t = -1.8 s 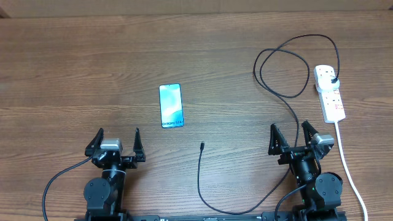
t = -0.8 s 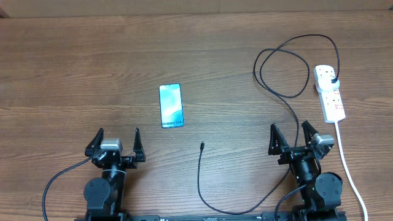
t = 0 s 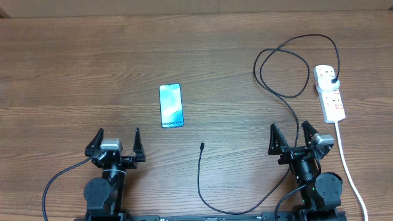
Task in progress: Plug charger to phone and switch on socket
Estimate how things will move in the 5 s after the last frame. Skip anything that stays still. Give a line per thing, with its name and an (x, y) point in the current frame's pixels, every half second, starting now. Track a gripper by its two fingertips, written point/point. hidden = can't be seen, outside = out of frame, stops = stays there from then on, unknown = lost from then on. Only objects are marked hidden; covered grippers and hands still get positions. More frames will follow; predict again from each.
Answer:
robot's left gripper: (103, 130)/(136, 130) (103, 130)/(136, 130) (103, 130)/(136, 130) (103, 130)/(136, 130) (103, 130)/(136, 130) (110, 130)/(142, 132) (113, 127)/(147, 133) (132, 102)/(161, 105) (147, 94)/(163, 88) (168, 102)/(168, 102) (170, 109)/(170, 109)

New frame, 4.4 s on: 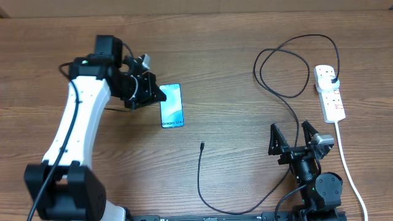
robot's left gripper: (166, 99)/(166, 99) (171, 109)/(171, 109) (160, 111)/(189, 106) (160, 108)/(189, 104) (158, 105)/(187, 100) (159, 112)/(187, 107) (157, 121)/(185, 116) (154, 97)/(184, 91) (160, 109)/(188, 105) (155, 111)/(182, 106) (158, 112)/(184, 107)

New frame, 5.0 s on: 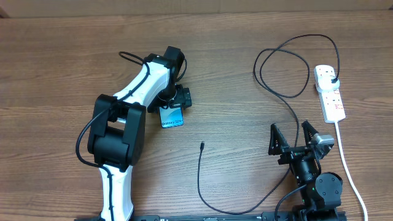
blue-screen Galaxy smartphone: (170, 106) (171, 106) (172, 107) (177, 111) stops
robot's left gripper: (158, 112)/(184, 107) (158, 108)/(184, 103) (159, 112)/(183, 108) (168, 120)/(190, 118) (169, 118)/(196, 116) (169, 119)/(195, 116) (169, 119)/(196, 115) (169, 119)/(194, 115) (166, 116)/(189, 110) (168, 115)/(188, 110) (170, 114)/(189, 109)

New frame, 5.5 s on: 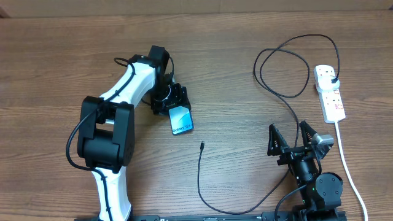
blue-screen Galaxy smartphone: (179, 112) (187, 114) (191, 117) (194, 119) (199, 122) (203, 124) (204, 124) (204, 117) (206, 104) (204, 92) (206, 84)
robot's left gripper: (172, 114)/(190, 108) (181, 117)/(196, 110) (185, 123)/(198, 113) (191, 126)/(203, 111) (195, 128)/(206, 112) (199, 130)/(211, 115) (198, 129)/(210, 115) (196, 130)/(210, 115) (206, 115)/(211, 100) (205, 100)/(207, 90) (206, 75)/(208, 70)
robot's right gripper: (272, 126)/(300, 123) (271, 126)/(298, 122) (277, 124)/(303, 122) (265, 107)/(291, 113) (233, 116)/(253, 126) (202, 130)/(226, 135) (198, 132)/(209, 134) (207, 132)/(207, 132) (212, 114)/(212, 114) (209, 104)/(209, 104) (204, 89)/(204, 89)

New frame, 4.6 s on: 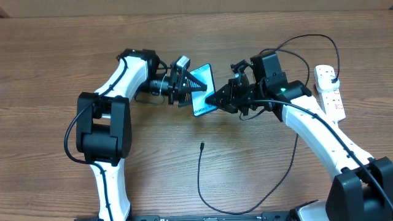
blue-screen Galaxy smartphone: (203, 90) (206, 83) (209, 76) (209, 73) (206, 83) (210, 111) (224, 128) (232, 127) (240, 125) (241, 125) (236, 125)
robot's left gripper: (205, 96)/(207, 86) (206, 71)/(207, 68) (210, 73)/(211, 71) (211, 73)/(211, 73) (207, 82)/(207, 82) (214, 115)/(214, 115) (227, 131)/(227, 131) (239, 127)/(239, 127) (245, 124)/(245, 123) (243, 124)/(243, 124) (237, 125)/(237, 125)
robot's right gripper: (208, 101)/(208, 101) (203, 87)/(203, 87) (211, 91)/(211, 91) (212, 91)/(215, 94) (217, 88)/(229, 98) (247, 100)/(271, 114) (258, 103)/(283, 116) stops

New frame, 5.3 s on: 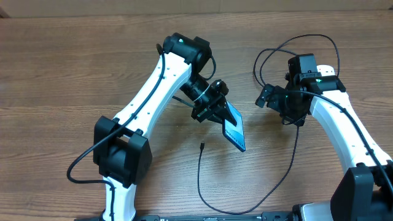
blue-screen Galaxy smartphone: (233, 125) (238, 112) (238, 109) (238, 108) (236, 106) (235, 104) (232, 106) (197, 117) (178, 116) (183, 116) (184, 114)
robot's left gripper: (234, 124)/(234, 124) (239, 110)/(239, 110) (239, 106)/(239, 106) (239, 106)/(239, 106) (240, 105)/(240, 105) (236, 101)/(236, 101) (233, 103)/(233, 103) (198, 114)/(198, 114) (172, 109)/(172, 109) (182, 113)/(183, 113) (185, 109)/(186, 109)

